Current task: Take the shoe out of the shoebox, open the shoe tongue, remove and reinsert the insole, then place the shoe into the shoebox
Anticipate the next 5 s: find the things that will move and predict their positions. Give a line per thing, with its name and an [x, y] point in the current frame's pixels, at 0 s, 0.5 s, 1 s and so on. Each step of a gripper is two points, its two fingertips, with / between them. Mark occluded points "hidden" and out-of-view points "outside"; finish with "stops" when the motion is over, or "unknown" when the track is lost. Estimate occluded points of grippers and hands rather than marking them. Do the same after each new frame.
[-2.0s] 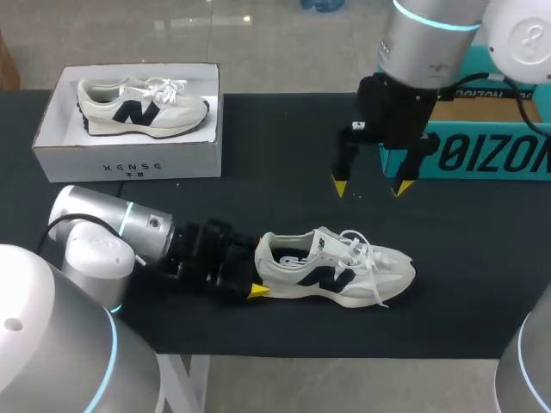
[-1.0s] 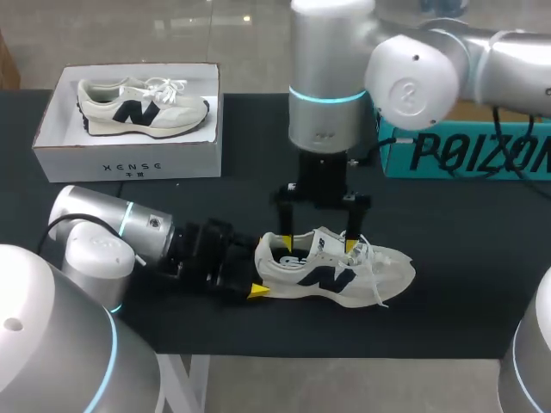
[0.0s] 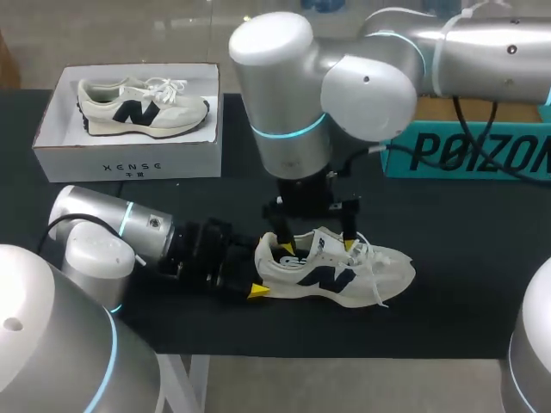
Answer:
right gripper: [294, 256]/[347, 252] [308, 253]/[349, 251] [329, 250]/[351, 250] [351, 252]/[360, 252] [343, 257]/[358, 257] [362, 259]/[375, 259] [345, 239]/[389, 238] [331, 233]/[377, 216] [327, 235]/[357, 209] [327, 238]/[336, 211] [324, 237]/[325, 214]

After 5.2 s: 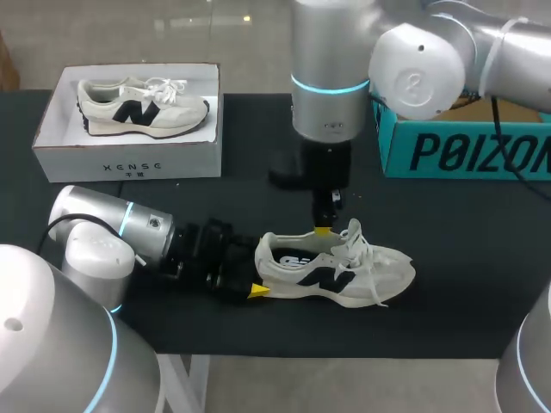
right gripper: [322, 236]/[324, 216] [325, 240]/[327, 222] [322, 236]/[324, 223] [316, 245]/[317, 233] [318, 255]/[320, 243] [321, 255]/[325, 243] [320, 255]/[324, 244] [316, 258]/[319, 248] [312, 264]/[315, 254] [309, 268]/[312, 259] [310, 267]/[312, 260]

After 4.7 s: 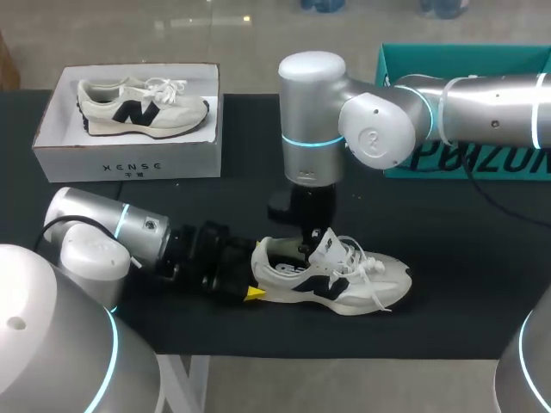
black insole: [330, 276] [331, 276] [332, 271] [334, 267] [338, 262] [330, 249] [314, 240] [300, 236] [300, 235] [300, 235] [299, 211]
right gripper: [308, 268]/[311, 259] [311, 266]/[313, 261] [313, 256]/[314, 251] [315, 245]/[316, 241] [325, 243]/[326, 239] [319, 229]/[320, 225] [305, 216]/[306, 212] [293, 208]/[294, 202] [296, 219]/[298, 210] [296, 219]/[298, 214] [294, 195]/[296, 191]

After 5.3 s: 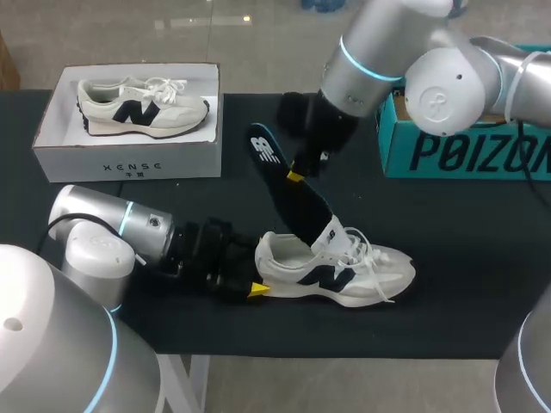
black insole: [299, 196] [316, 140] [328, 130] [332, 127] [350, 105] [363, 81] [357, 76] [349, 75] stops
left gripper: [270, 288]/[275, 248] [270, 288]/[275, 248] [270, 288]/[275, 248] [270, 288]/[275, 248] [270, 288]/[275, 248] [270, 288]/[275, 248] [270, 288]/[275, 248] [270, 289]/[274, 248] [269, 291]/[272, 247] [256, 287]/[262, 243] [249, 277]/[258, 233]
right gripper: [293, 181]/[294, 176] [313, 130]/[315, 126] [326, 121]/[329, 116] [331, 118]/[334, 114] [352, 94]/[355, 92] [370, 69]/[373, 69] [365, 63]/[368, 64] [357, 62]/[361, 62] stops

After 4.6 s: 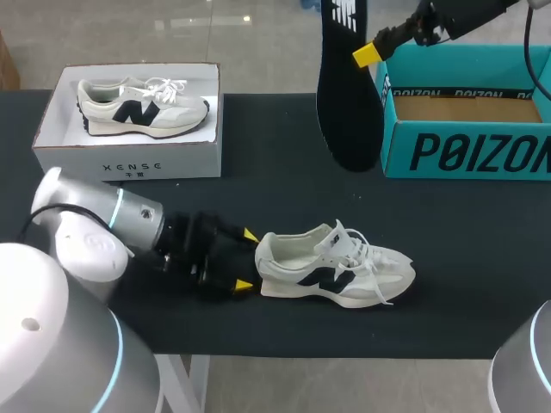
black insole: [349, 75] [349, 75] [349, 75] [349, 75] [351, 74] [352, 74] [353, 74] [353, 74] [353, 74] [353, 73] [381, 67]
left gripper: [253, 286]/[259, 242] [248, 275]/[258, 231] [243, 264]/[256, 219] [238, 254]/[255, 208] [242, 253]/[259, 207] [266, 253]/[282, 207] [302, 254]/[317, 208] [306, 251]/[316, 220] [308, 244]/[313, 231] [305, 238]/[309, 229] [306, 238]/[312, 230]
right gripper: [356, 60]/[360, 61] [356, 60]/[360, 61] [356, 60]/[360, 61] [356, 60]/[360, 61] [359, 58]/[362, 59] [360, 58]/[364, 59] [361, 58]/[364, 59] [361, 58]/[364, 59] [361, 58]/[364, 59] [361, 55]/[364, 56] [390, 46]/[394, 47]

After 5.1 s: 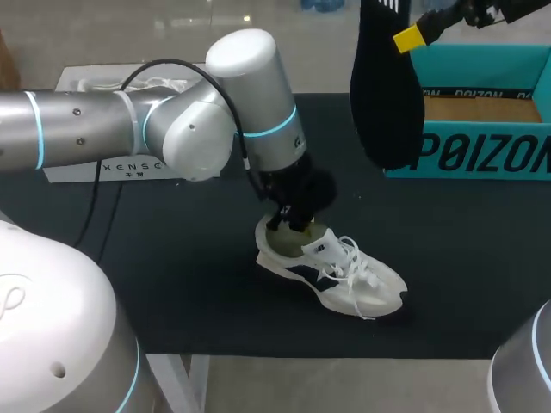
left gripper: [307, 237]/[313, 230] [316, 227]/[323, 223] [331, 227]/[339, 225] [343, 228]/[351, 226] [342, 225]/[363, 218] [337, 222]/[375, 208] [324, 222]/[361, 191] [322, 219]/[345, 172] [337, 220]/[352, 168] [352, 219]/[362, 164] [351, 202]/[358, 149]

